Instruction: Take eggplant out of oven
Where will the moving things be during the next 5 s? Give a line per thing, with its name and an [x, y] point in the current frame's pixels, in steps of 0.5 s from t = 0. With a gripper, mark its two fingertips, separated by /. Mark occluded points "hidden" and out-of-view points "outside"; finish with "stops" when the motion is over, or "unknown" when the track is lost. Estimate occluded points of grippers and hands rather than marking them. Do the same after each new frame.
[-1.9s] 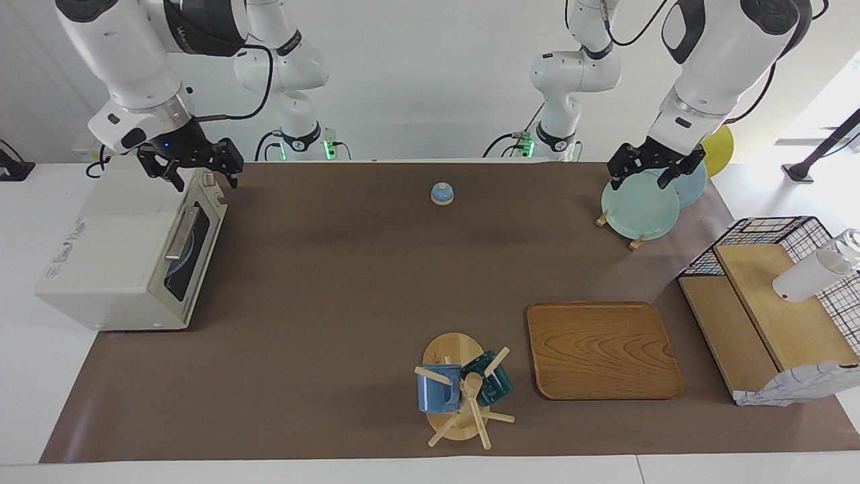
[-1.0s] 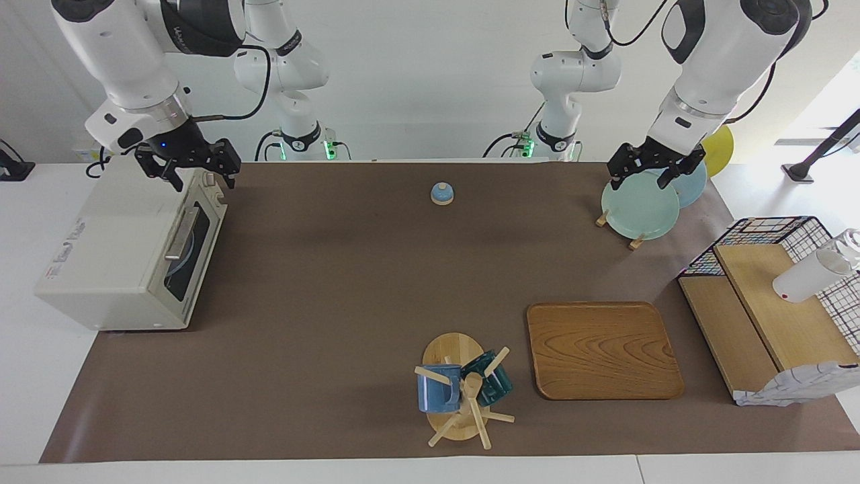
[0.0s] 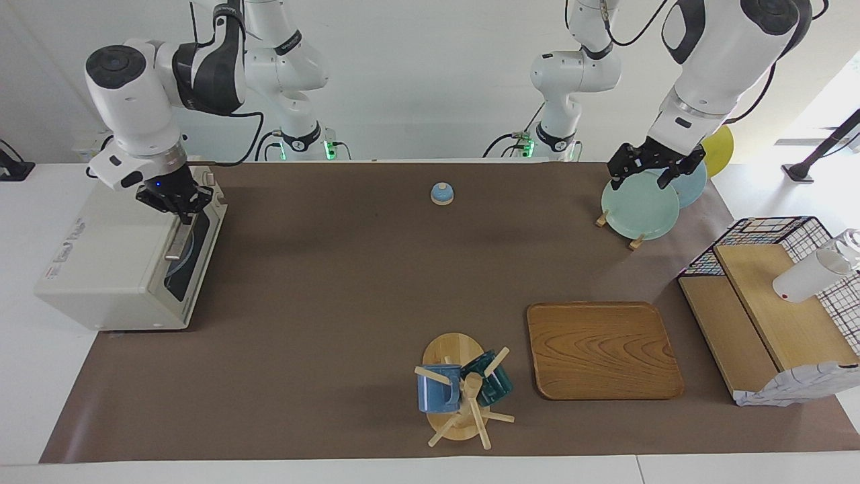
dark purple eggplant: hidden hidden hidden hidden [183, 254] [190, 255] [196, 257] [196, 257] [196, 257] [198, 258] [253, 251]
light blue plate: [177, 250] [177, 250] [177, 250] [177, 250] [181, 250] [186, 251] [191, 253] [191, 253] [191, 253] [193, 254] [249, 248]
oven door with glass window: [189, 253] [190, 253] [192, 253] [208, 256] [226, 266] [233, 271] stops
robot's right gripper: [186, 222]/[186, 222] [181, 228]/[181, 228] [182, 231]/[183, 231] [232, 249]/[232, 249] [260, 270]/[260, 270] [271, 280]/[271, 280] [273, 271]/[278, 270] [214, 249]/[244, 250] [219, 251]/[243, 252] [232, 253]/[234, 253] [275, 245]/[275, 245]

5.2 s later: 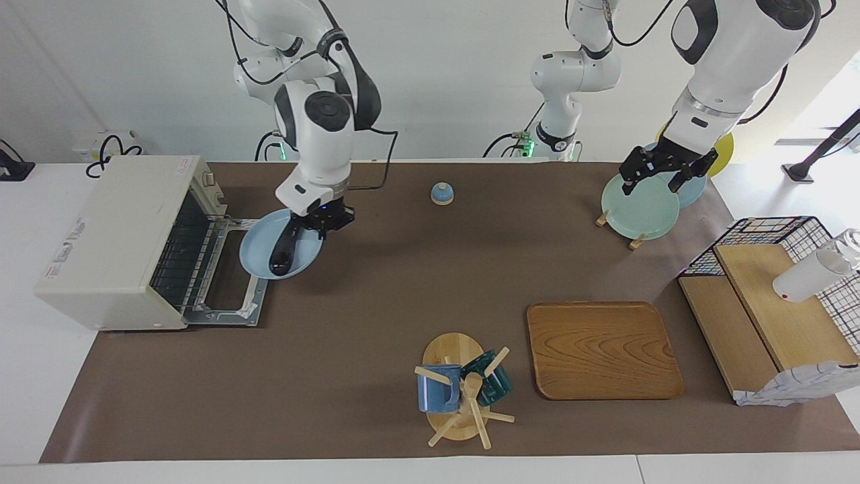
dark purple eggplant: [285, 247] [381, 240] [430, 249] [434, 253] [430, 254] [430, 254] [430, 254] [430, 254] [430, 254] [453, 259] [494, 268]
light blue plate: [281, 245] [375, 239] [427, 250] [439, 256] stops
oven door with glass window: [234, 272] [234, 272] [234, 272] [234, 272] [234, 272] [234, 272] [234, 272] [233, 271] [233, 270] [222, 266] [208, 260]
robot's left gripper: [629, 192]/[672, 189] [628, 193]/[671, 190] [629, 199]/[672, 196] [629, 211]/[671, 208] [593, 231]/[635, 231] [496, 250]/[535, 252] [433, 251]/[470, 255] [411, 255]/[445, 260] [411, 258]/[444, 263] [418, 262]/[440, 265] [428, 267]/[443, 269]
robot's right gripper: [319, 238]/[320, 238] [416, 236]/[417, 236] [467, 248]/[468, 248] [466, 253]/[485, 254] [387, 261]/[396, 261] [321, 271]/[322, 271] [285, 279]/[286, 279] [276, 277]/[278, 277] [271, 276]/[273, 276] [237, 252]/[240, 252] [184, 235]/[191, 234]

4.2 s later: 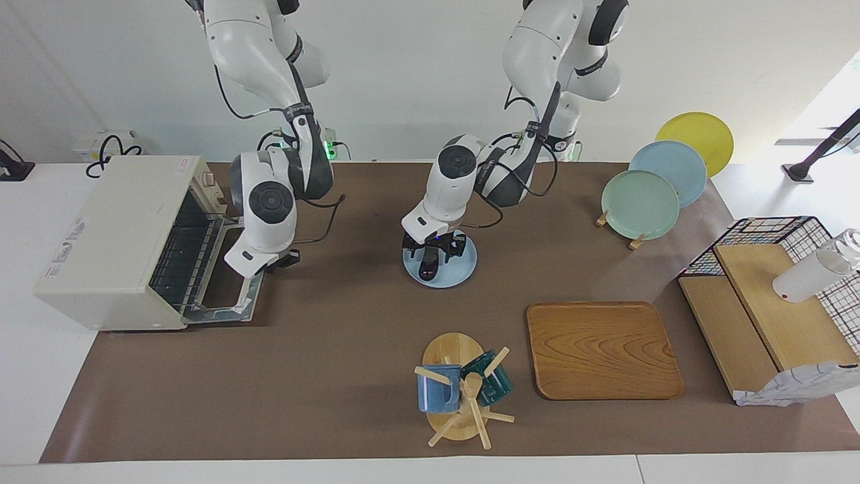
dark purple eggplant: [430, 254] [471, 263] [512, 272] [553, 284] [601, 331] [608, 341] stops
oven door with glass window: [230, 269] [216, 263] [202, 258] [189, 253] stops
robot's left gripper: [412, 259]/[443, 263] [422, 264]/[438, 266] [441, 272]/[456, 273] [551, 292]/[569, 292] [596, 339]/[612, 339] [604, 349]/[621, 349] [601, 349]/[629, 349] [614, 321]/[656, 321] [635, 228]/[682, 228] [629, 182]/[673, 181] [624, 185]/[668, 185]
robot's right gripper: [265, 270]/[268, 270] [205, 240]/[208, 240] [183, 225]/[193, 225] [185, 206]/[214, 203] [185, 203]/[235, 197] [184, 192]/[233, 188] [177, 188]/[225, 186] stops

